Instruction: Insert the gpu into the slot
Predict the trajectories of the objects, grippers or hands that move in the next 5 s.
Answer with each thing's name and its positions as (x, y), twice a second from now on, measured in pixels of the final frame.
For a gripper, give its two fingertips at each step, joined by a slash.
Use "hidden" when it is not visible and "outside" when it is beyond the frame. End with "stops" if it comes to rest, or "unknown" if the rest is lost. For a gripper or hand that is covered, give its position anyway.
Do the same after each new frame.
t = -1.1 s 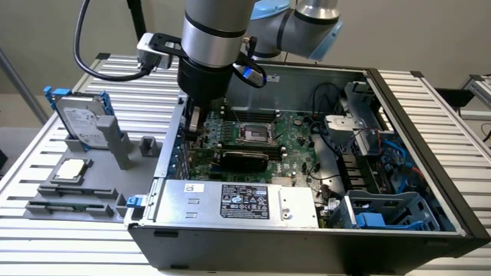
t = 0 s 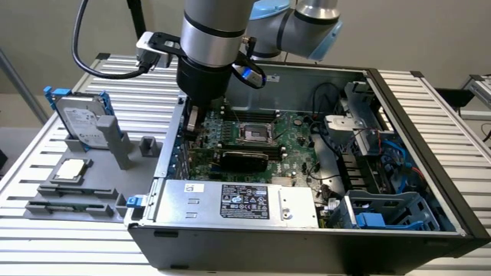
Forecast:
gripper: (190, 137)/(190, 137) (190, 137)/(190, 138) (190, 139)/(190, 139) (190, 140)/(190, 140) (190, 139)/(190, 139) (191, 134)/(191, 134) (197, 135)/(197, 135) (207, 135)/(206, 136) (216, 135)/(216, 135) (226, 135)/(226, 135) (237, 135)/(236, 135)

